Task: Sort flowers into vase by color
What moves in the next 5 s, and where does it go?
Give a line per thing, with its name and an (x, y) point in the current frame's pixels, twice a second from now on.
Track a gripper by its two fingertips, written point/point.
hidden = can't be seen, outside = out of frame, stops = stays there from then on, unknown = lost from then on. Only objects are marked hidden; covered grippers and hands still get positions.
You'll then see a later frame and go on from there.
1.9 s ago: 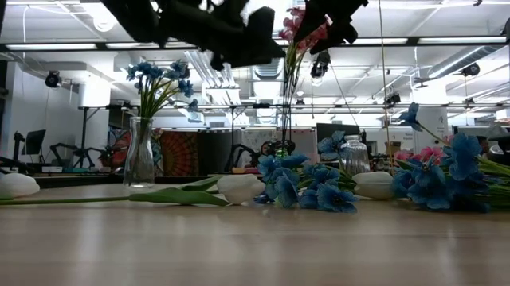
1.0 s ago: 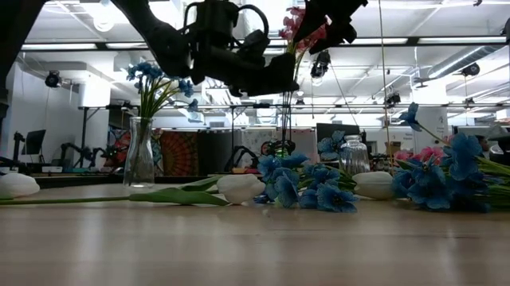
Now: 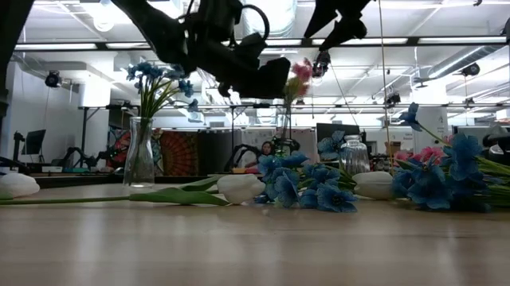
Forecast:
white tulip: (446, 187) (446, 187) (446, 187) (446, 187) (446, 187) (446, 187) (446, 187) (445, 185) (437, 141) (396, 62) (377, 10)
pink flower sprig: (438, 165) (438, 165) (438, 165) (438, 165) (438, 165) (438, 165) (438, 165) (438, 165) (441, 149) (406, 149) (406, 172)
robot's left gripper: (274, 94)/(282, 94) (264, 61)/(270, 60) (214, 29)/(214, 23) (165, 16)/(155, 6) (137, 63)/(133, 58) (139, 62)/(135, 57) (144, 60)/(141, 56) stops
robot's right gripper: (308, 35)/(322, 46) (328, 35)/(341, 49) (383, 67)/(386, 80) (497, 123)/(476, 132) outside/(508, 136) outside outside outside outside (420, 69)/(420, 69) (355, 1)/(355, 1)

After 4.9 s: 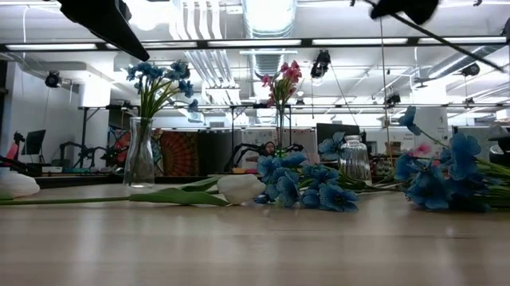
white tulip: (386, 11) (341, 3) (345, 23) (349, 42) (349, 59) (347, 70) (346, 77) (345, 79) (345, 80) stops
robot's right gripper: (368, 15)/(368, 15) outside (336, 14)/(336, 14) (346, 47)/(346, 47) (347, 59)/(347, 59) (344, 72)/(344, 72) (342, 78)/(342, 78) (342, 79)/(342, 79) (342, 81)/(342, 81) stops

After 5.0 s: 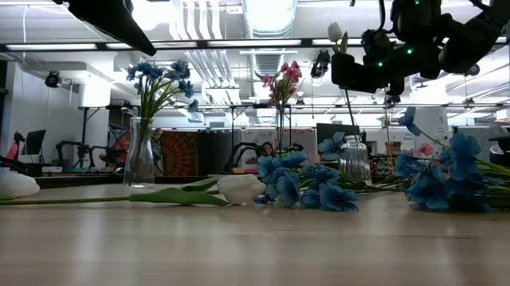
white tulip: (345, 83) (342, 110) (343, 118) stops
white tulip: (143, 195) (143, 195) (143, 195) (143, 195) (143, 195) (143, 195) (143, 195) (143, 195) (151, 182) (165, 139) (201, 8)
robot's left gripper: (153, 53)/(151, 51) (153, 53)/(151, 51) (153, 53)/(151, 51) (153, 52)/(152, 49) (153, 48)/(151, 41) (112, 85)/(109, 74) (107, 132)/(101, 129) (94, 195)/(80, 204) (91, 205)/(90, 206) (125, 150)/(125, 150) outside
robot's right gripper: (342, 83)/(342, 83) (337, 84)/(344, 86) (334, 82)/(346, 85) (342, 70)/(353, 73) (341, 46)/(351, 52) (346, 55)/(355, 60) (366, 82)/(367, 91) (366, 88)/(367, 97) (366, 88)/(367, 97) (360, 73)/(359, 83) (318, 24)/(317, 36)

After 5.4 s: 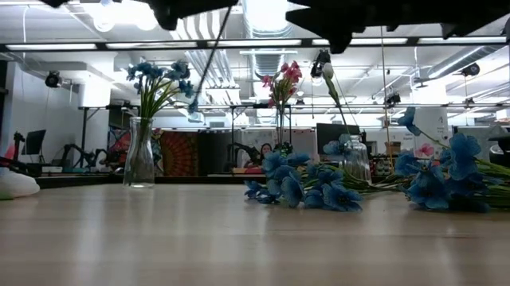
white tulip: (231, 5) (255, 14) (255, 14) (272, 14) (299, 25) (323, 43) (348, 62) (352, 66) (351, 67) (351, 84) (352, 118)
robot's left gripper: outside (256, 15)/(256, 15) (257, 16)/(257, 16) (250, 23)/(257, 15) (224, 25)/(228, 18) (208, 31)/(210, 26) (206, 34)/(210, 30) stops
robot's right gripper: (283, 2)/(283, 18) outside/(258, 6) outside outside (315, 12)/(315, 12) (343, 29)/(343, 29) (350, 52)/(350, 52) (348, 57)/(348, 57) (348, 57)/(348, 57) (346, 57)/(350, 58) (346, 55)/(356, 58)

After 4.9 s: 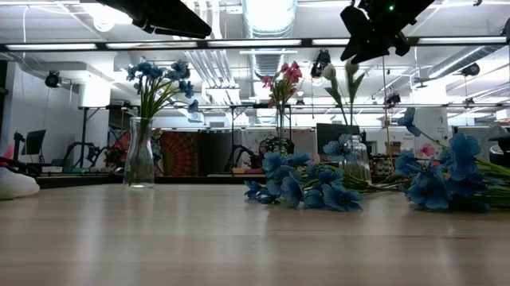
blue flower bunch: (327, 182) (327, 182) (327, 182) (327, 182) (327, 182) (321, 177) (313, 169) (297, 109) (284, 25) (266, 5) (246, 2)
robot's left gripper: (206, 35)/(209, 32) (207, 34)/(210, 29) (205, 42)/(204, 36) (196, 48)/(195, 41) (195, 49)/(194, 43) (194, 50)/(193, 44) (194, 50)/(195, 45) (195, 45)/(196, 39) (196, 25)/(195, 12) (227, 22)/(232, 4) (253, 17)/(259, 6)
robot's right gripper: (344, 56)/(353, 59) (354, 51)/(364, 55) (356, 69)/(354, 74) (357, 137)/(348, 138) (348, 164)/(334, 164) (352, 197)/(339, 195) (342, 191)/(341, 190) (321, 132)/(321, 132) (281, 34)/(281, 35) outside outside

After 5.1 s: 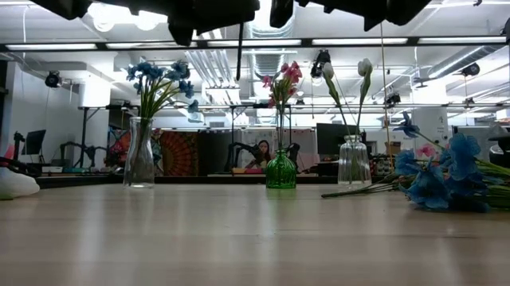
blue flower bunch: (242, 2) (226, 2) (203, 2) (162, 8) (151, 30) (149, 43) (147, 53) (146, 62) (143, 76) (141, 86) (140, 86)
robot's left gripper: (253, 13)/(257, 5) (252, 10)/(252, 9) (209, 17)/(209, 16) (169, 17)/(169, 16) (157, 51)/(158, 51) (150, 68)/(151, 68) (147, 83)/(148, 83) (146, 83)/(149, 83) (144, 84)/(152, 82) (139, 84)/(151, 84) (134, 87)/(146, 87)
robot's right gripper: outside outside outside (243, 4)/(244, 17) (243, 5)/(244, 18) (243, 8)/(244, 20) (243, 6)/(244, 19) (243, 7)/(245, 19) stops

